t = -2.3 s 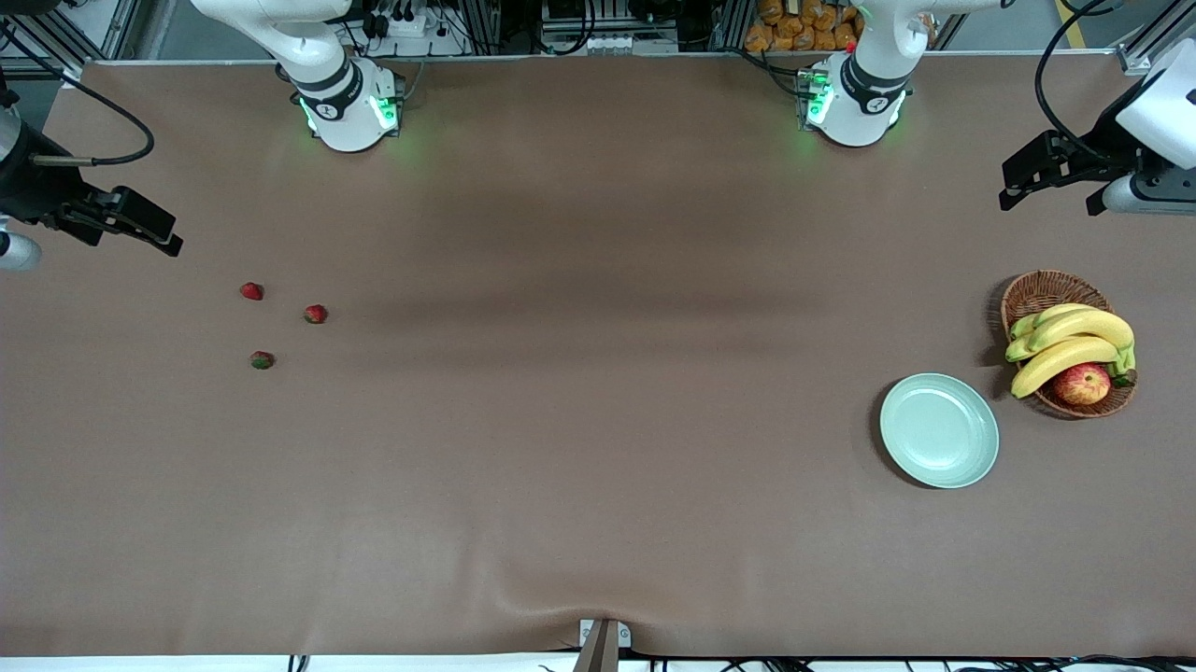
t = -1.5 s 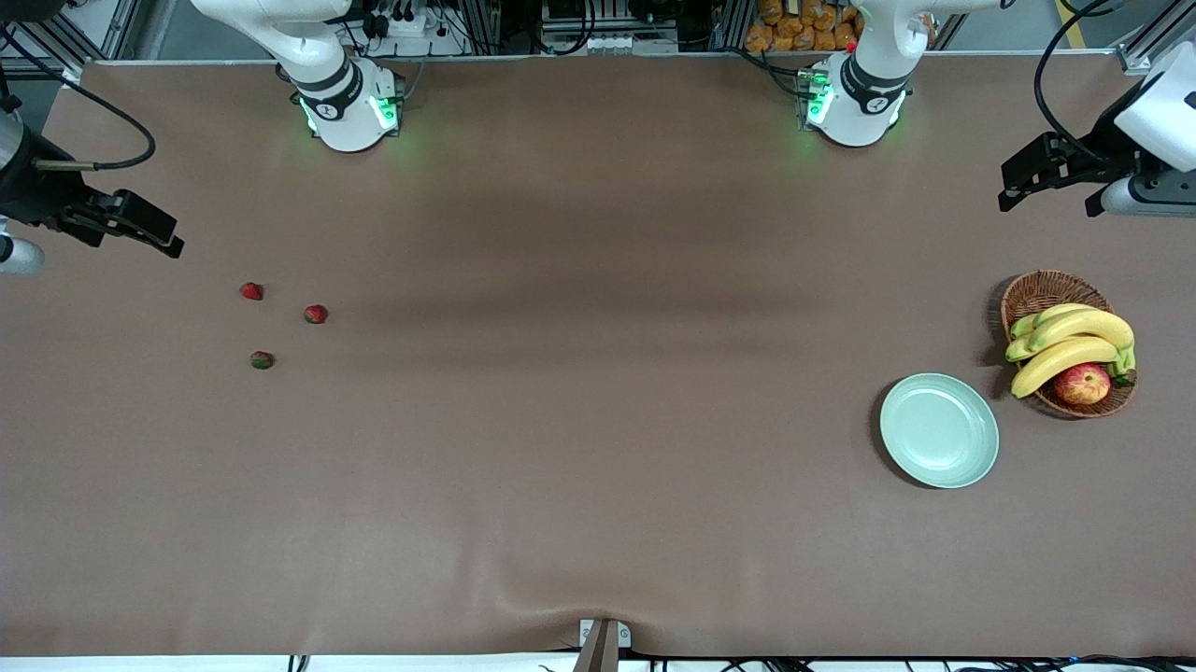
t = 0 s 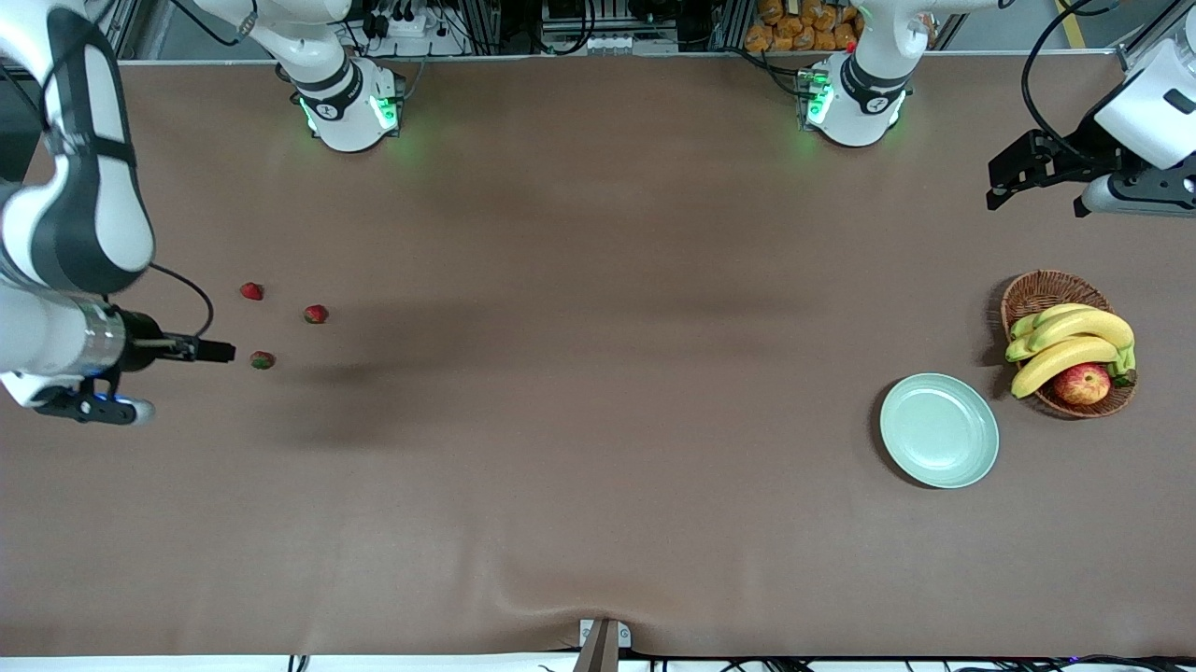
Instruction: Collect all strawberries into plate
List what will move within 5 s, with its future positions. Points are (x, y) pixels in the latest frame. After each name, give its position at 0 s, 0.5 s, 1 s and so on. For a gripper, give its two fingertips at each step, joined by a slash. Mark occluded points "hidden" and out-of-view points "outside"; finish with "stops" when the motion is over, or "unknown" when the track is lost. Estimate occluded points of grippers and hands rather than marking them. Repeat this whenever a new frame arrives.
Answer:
dark red-green strawberry: (262, 360) (262, 360) (262, 360) (262, 360) (262, 358) (262, 357) (260, 353) (294, 349) (379, 346) (503, 349) (600, 349)
robot's right gripper: (173, 345)/(230, 352) (219, 358)/(268, 364) (223, 352)/(269, 355) (235, 355)/(278, 358) (247, 356)/(278, 357) (252, 354)/(266, 354) (245, 348)/(261, 348) (283, 340)/(299, 342) (366, 332)/(382, 338) (493, 335)/(506, 344) (601, 337)/(611, 348)

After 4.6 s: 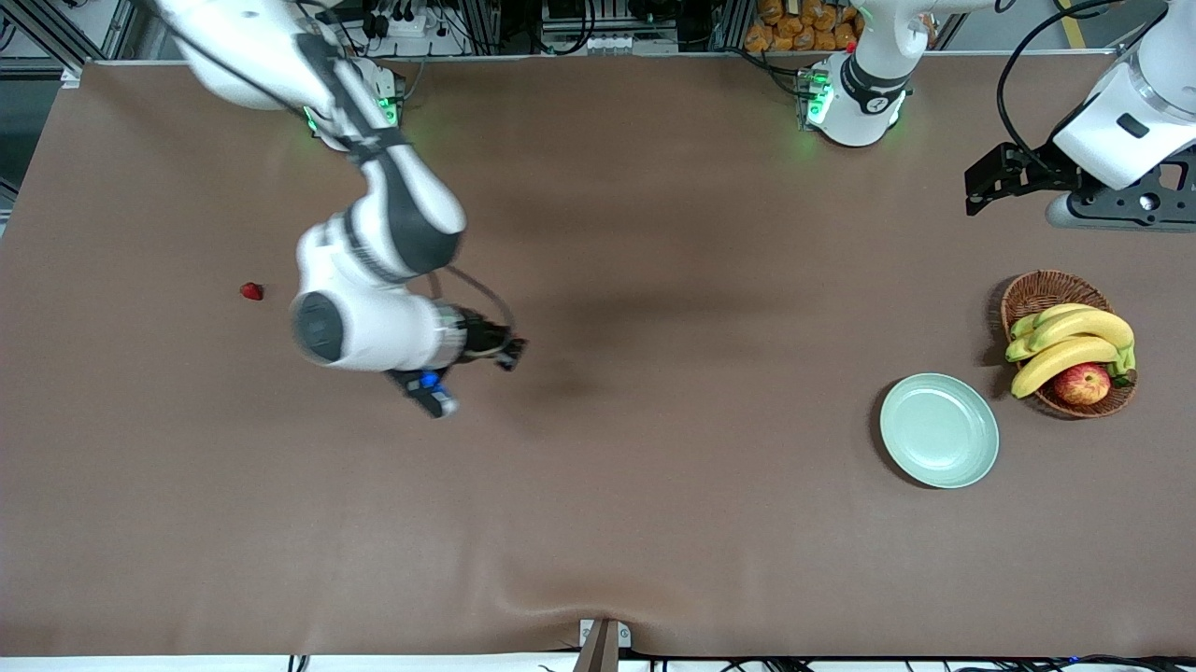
dark red-green strawberry: (516, 349) (610, 349) (626, 346) (642, 343) (657, 340) hidden hidden hidden hidden hidden hidden
robot's left gripper: (969, 212)/(1048, 215) (976, 226)/(1055, 227) (975, 266)/(1049, 265) (941, 312)/(1008, 314) (826, 357)/(888, 369) (727, 351)/(781, 371) (638, 341)/(685, 360) (631, 344)/(675, 363) (640, 341)/(683, 360) stops
robot's right gripper: (509, 334)/(522, 344) (607, 338)/(618, 349) (651, 332)/(660, 343) (659, 326)/(674, 346) (635, 333)/(660, 370) (546, 345)/(578, 384) (424, 357)/(469, 383) (324, 340)/(376, 353) (284, 311)/(333, 318) (309, 298)/(354, 302) (283, 310)/(324, 311)

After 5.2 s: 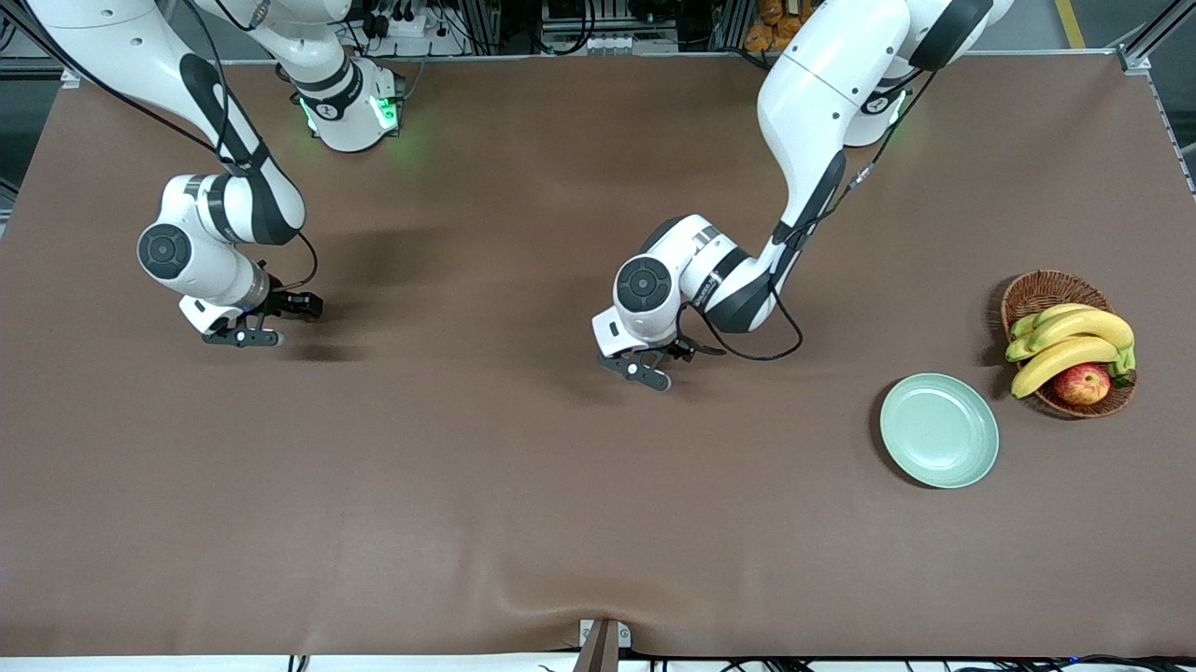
dark red-green strawberry: hidden hidden hidden hidden hidden (972, 370) (1001, 388) (953, 411) (951, 412) hidden hidden
red strawberry: (316, 314) (314, 312) (312, 310) (325, 313) (364, 320) (477, 331) (581, 347) (642, 342) (664, 342) (662, 345) hidden
robot's left gripper: (641, 339)/(675, 353) (638, 335)/(670, 348) (648, 334)/(669, 343) (656, 342)/(671, 347) (787, 381)/(806, 382) (938, 375)/(958, 374) (999, 396)/(1017, 396) (948, 418)/(966, 419) (945, 416)/(970, 418) (925, 417)/(979, 422) (822, 410)/(876, 412)
robot's right gripper: (279, 312)/(314, 313) (292, 312)/(317, 313) (297, 311)/(313, 312) (301, 313)/(316, 315) (355, 318)/(370, 323) (469, 312)/(484, 321) (572, 335)/(583, 347) (640, 336)/(649, 349) (661, 335)/(670, 349) (646, 329)/(670, 367) (574, 350)/(606, 388)

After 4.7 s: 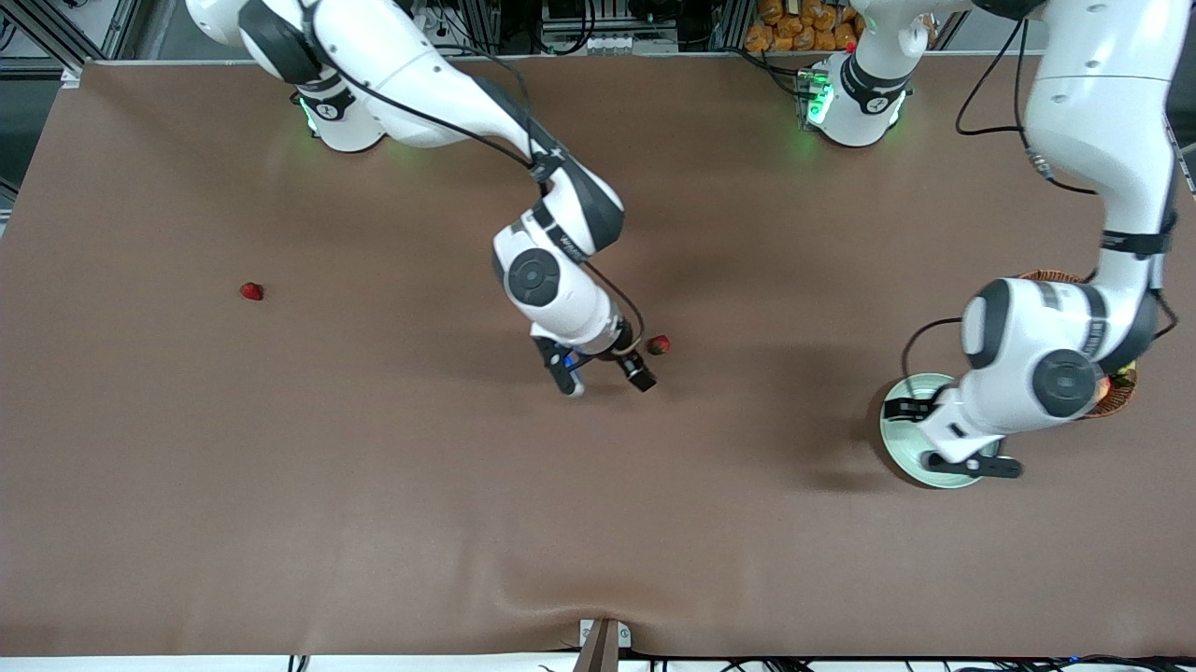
red strawberry: (658, 345) hidden hidden hidden hidden hidden hidden hidden hidden (910, 411) (930, 422)
robot's left gripper: (891, 417)/(946, 420) (774, 400)/(828, 404) (660, 364)/(710, 371) (637, 345)/(685, 354) (633, 338)/(679, 347) (640, 340)/(670, 346) (645, 340)/(671, 346) (653, 344)/(669, 347) (789, 393)/(808, 390) (889, 406)/(906, 401) (937, 421)/(954, 415)
robot's right gripper: (624, 340)/(650, 379) (515, 362)/(552, 398) (372, 377)/(418, 400) (282, 338)/(331, 352) (231, 305)/(279, 312) (240, 301)/(287, 304) (197, 294)/(246, 293) (220, 288)/(263, 288) (234, 288)/(260, 287) (245, 289)/(260, 288) (249, 294)/(264, 293)

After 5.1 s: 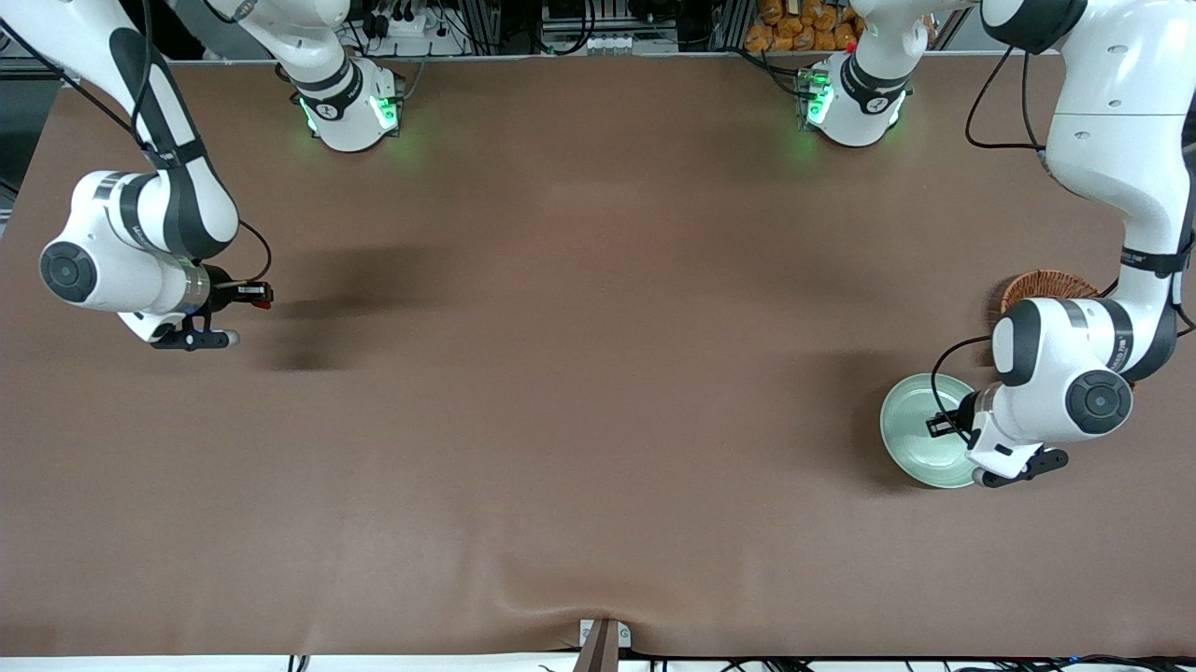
red strawberry: (936, 426) (921, 431) (912, 433) stops
red strawberry: (263, 299) (323, 302) (416, 299) (523, 313) (608, 323) (645, 322) (652, 324) (652, 325) (652, 325) hidden hidden
robot's left gripper: (934, 424)/(950, 419) (921, 431)/(962, 419) (909, 430)/(961, 418) (853, 419)/(906, 413) (781, 405)/(833, 398) (760, 396)/(811, 389) (757, 396)/(808, 387) (732, 389)/(782, 379) (670, 363)/(719, 356) (624, 337)/(672, 338) (629, 332)/(671, 334)
robot's right gripper: (253, 296)/(269, 295) (312, 299)/(328, 302) (403, 289)/(419, 296) (524, 296)/(537, 306) (605, 312)/(615, 324) (640, 311)/(648, 323) (652, 305)/(667, 327) (622, 313)/(647, 353) (543, 331)/(578, 369) (437, 344)/(478, 379) (340, 350)/(387, 376)

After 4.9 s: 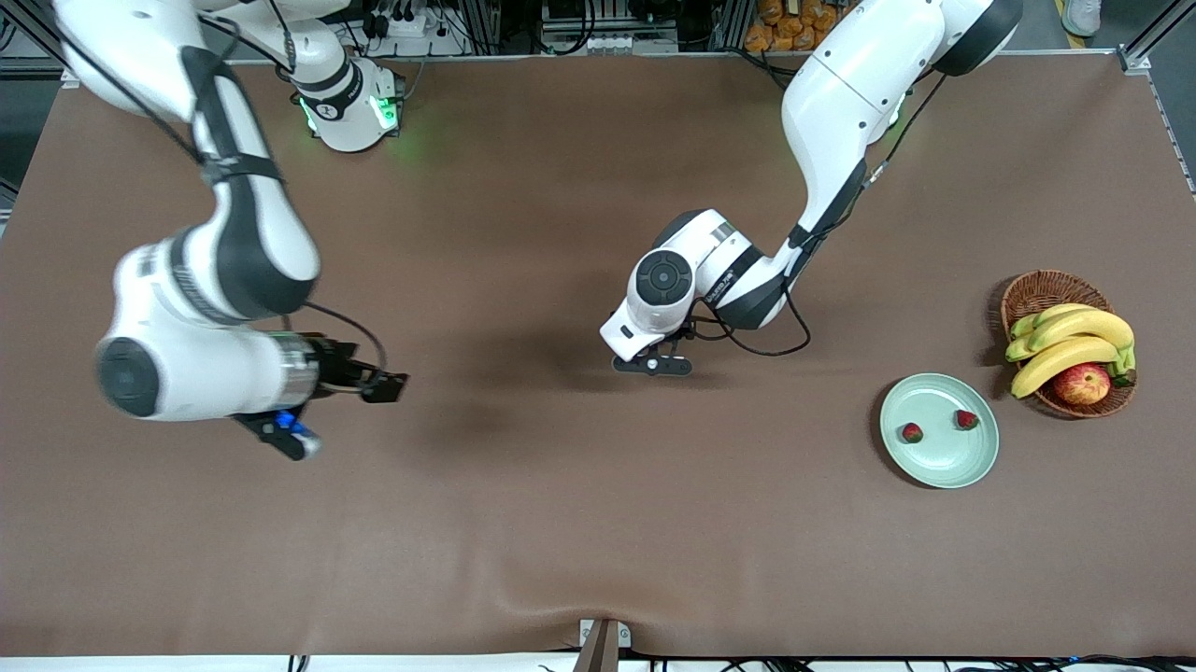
red strawberry: hidden hidden hidden hidden (906, 404) (950, 433) (932, 449) (929, 461) stops
robot's left gripper: (626, 333)/(670, 336) (638, 327)/(671, 329) (645, 327)/(660, 328) (737, 370)/(753, 368) (905, 404)/(921, 400) (954, 437)/(969, 433) (951, 456)/(992, 447) (951, 395)/(1017, 385) (978, 292)/(1051, 290) (993, 223)/(1073, 233) (1003, 231)/(1087, 242)
robot's right gripper: (359, 351)/(406, 379) (251, 343)/(304, 359) (174, 267)/(238, 268) (160, 190)/(227, 189) (147, 181)/(217, 182) (105, 192)/(183, 196) (116, 195)/(192, 198) (94, 208)/(173, 211) (80, 245)/(160, 249) stops

